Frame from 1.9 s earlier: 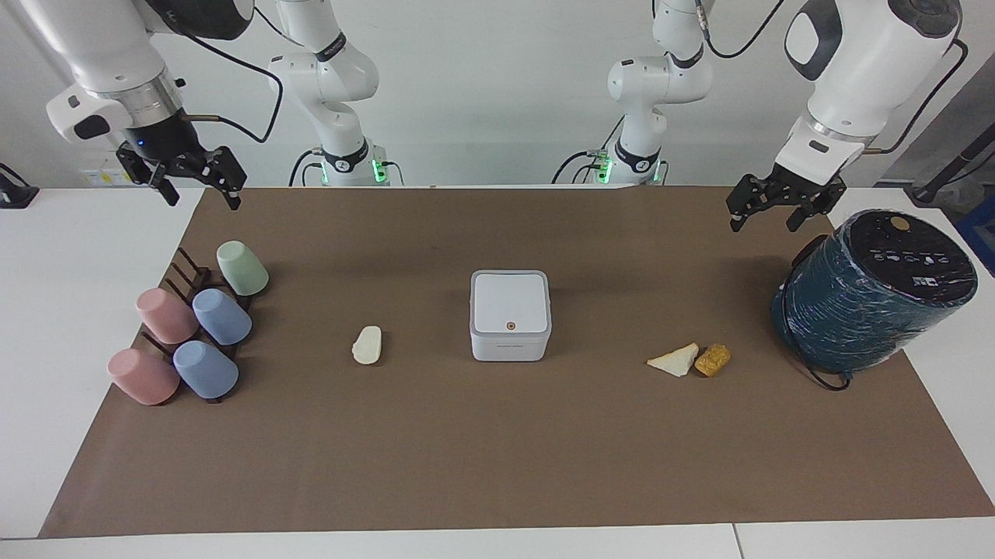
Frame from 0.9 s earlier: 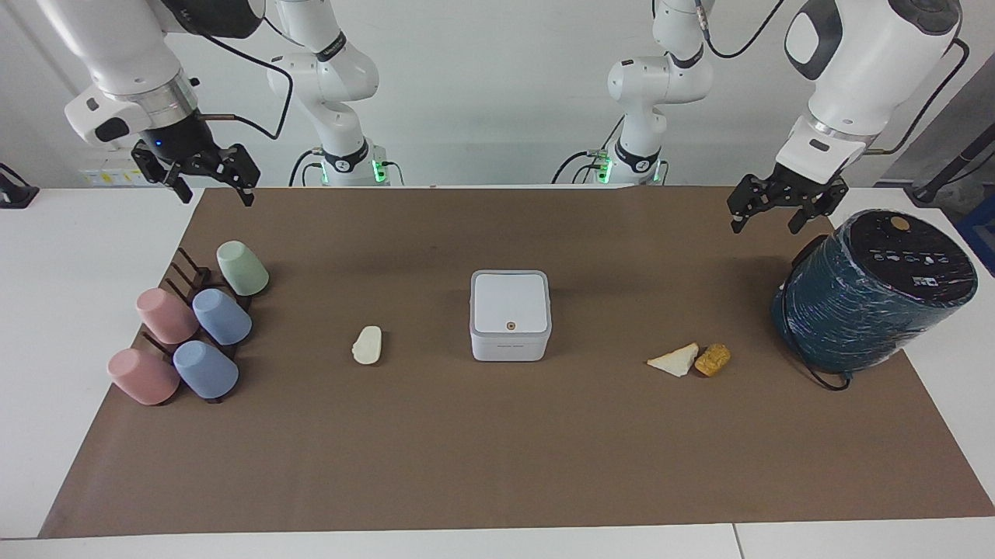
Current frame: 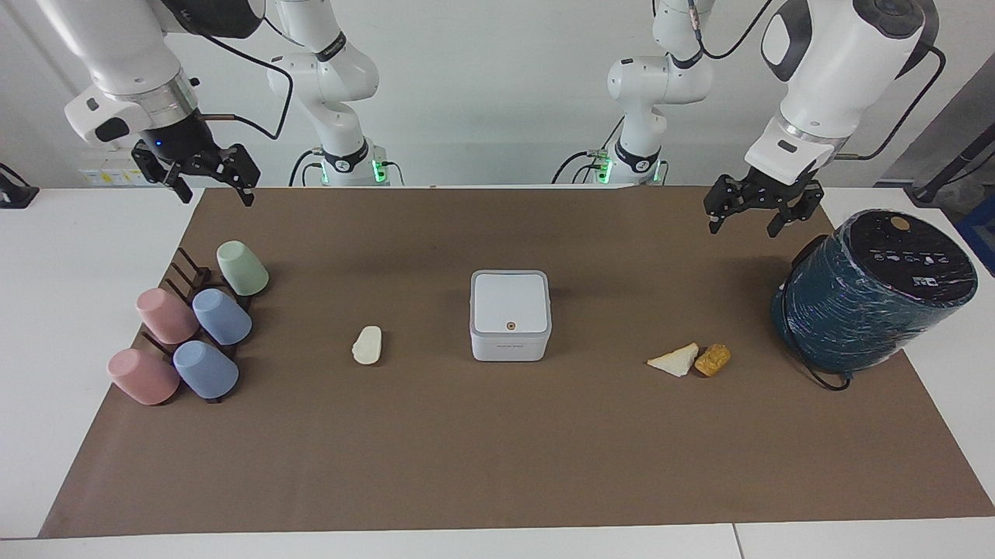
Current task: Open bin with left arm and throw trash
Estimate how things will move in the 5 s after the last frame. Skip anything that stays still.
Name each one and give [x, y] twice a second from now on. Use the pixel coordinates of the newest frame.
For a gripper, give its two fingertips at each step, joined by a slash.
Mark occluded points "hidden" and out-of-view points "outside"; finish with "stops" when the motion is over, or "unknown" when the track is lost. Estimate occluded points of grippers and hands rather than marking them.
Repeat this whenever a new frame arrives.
robot's left gripper: [716, 230]/[770, 233] [683, 234]/[734, 237] [593, 277]/[636, 280] [546, 306]/[574, 306] [528, 320]/[529, 320] [511, 320]/[511, 320] [509, 325]/[510, 325] [504, 327]/[504, 327] [507, 320]/[508, 320] [521, 288]/[521, 288] [533, 256]/[533, 256]
robot's right gripper: [190, 199]/[248, 202] [190, 199]/[248, 202] [190, 199]/[248, 202] [190, 199]/[247, 202] [189, 199]/[246, 202] [189, 199]/[246, 202] [189, 199]/[246, 202] [189, 199]/[246, 202] [189, 199]/[246, 202] [187, 204]/[245, 207] [227, 240]/[284, 240]

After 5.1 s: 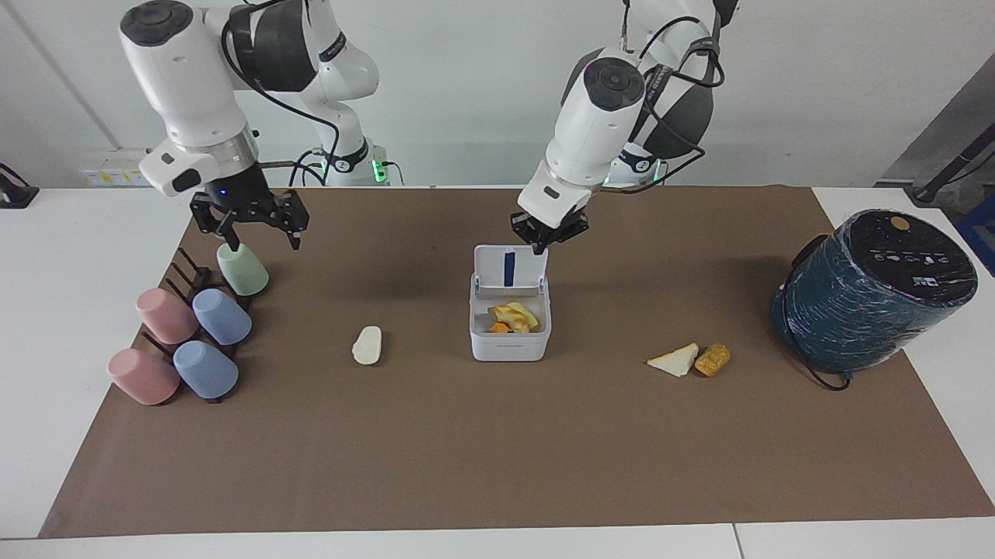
cream oval food scrap: [367, 345] [367, 345] [367, 345] [367, 345] [372, 349] [371, 333] [412, 317] [477, 299] [496, 304] [496, 325] [494, 328]
robot's left gripper: [537, 252]/[538, 252] [633, 218]/[634, 218] [740, 232]/[741, 232] [758, 239]/[791, 239] [749, 250]/[804, 250] [738, 276]/[791, 275] [724, 321]/[774, 324] [718, 344]/[765, 355] [708, 358]/[749, 371] [704, 361]/[734, 372] [702, 358]/[728, 368]
robot's right gripper: [238, 248]/[294, 247] [298, 308]/[349, 305] [332, 330]/[378, 325] [345, 339]/[388, 334] [367, 345]/[383, 343] [372, 331]/[377, 331] [420, 308]/[425, 308] [492, 288]/[495, 288] [509, 294]/[512, 295] [505, 288]/[525, 295] [493, 288]/[527, 297]

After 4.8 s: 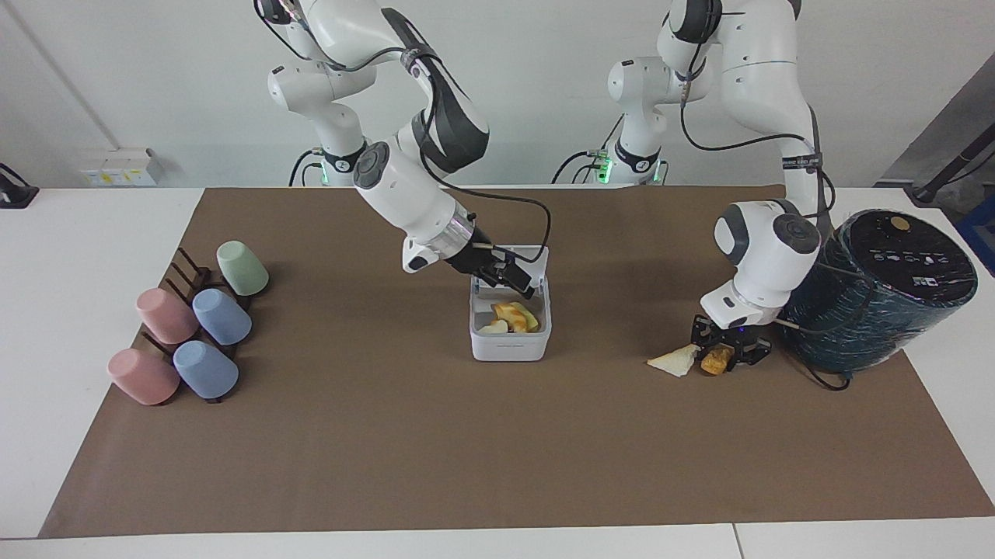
golden brown bread chunk: [717, 359] [728, 364] [707, 364] [637, 351] [562, 324] [523, 304] [520, 302] [525, 306] stops
robot's left gripper: [701, 359]/[730, 369] [710, 362]/[730, 369] [719, 366]/[741, 372] [615, 347]/[636, 349] [543, 322]/[563, 323] [506, 300]/[526, 300] [501, 294]/[533, 295] [509, 299]/[552, 299] [618, 343]/[662, 343] [647, 358]/[689, 365] [656, 356]/[697, 367]
robot's right gripper: [497, 285]/[528, 295] [460, 306]/[499, 310] [332, 345]/[381, 350] [243, 304]/[296, 309] [186, 240]/[241, 246] [169, 195]/[225, 202] stops

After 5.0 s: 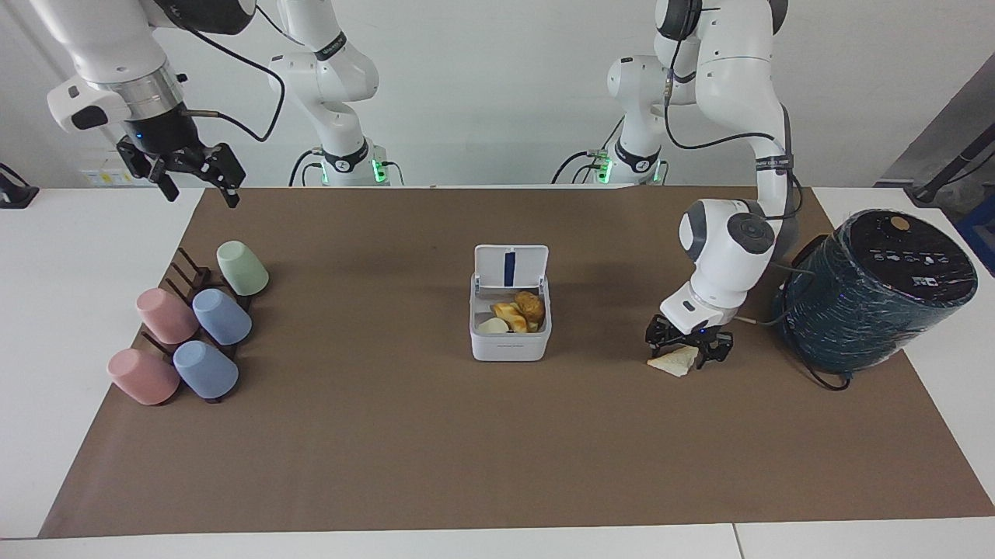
pale triangular bread piece: [675, 360] [673, 364] [676, 369] [668, 365] [592, 335] [531, 312] [518, 306] stops
robot's left gripper: [656, 356]/[697, 367] [659, 359]/[690, 367] [674, 364]/[682, 366] [680, 360]/[686, 361] [592, 327]/[598, 327] [526, 301]/[532, 301] [513, 296]/[521, 296] [498, 293]/[530, 294] [523, 300]/[538, 300] [612, 281]/[613, 281] [723, 256]/[723, 256]

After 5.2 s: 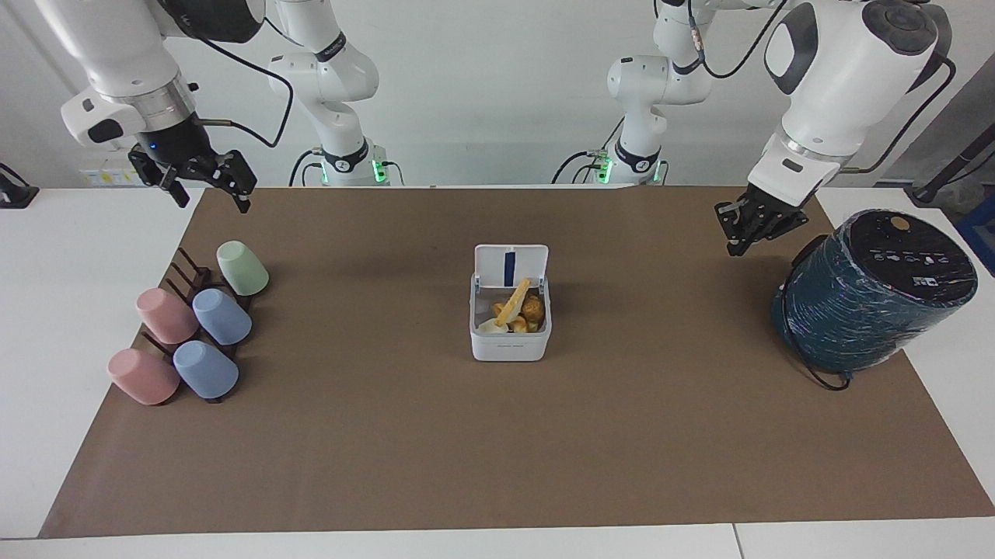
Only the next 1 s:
robot's left gripper: [733, 251]/[738, 251] [719, 249]/[755, 251] [725, 252]/[783, 257]

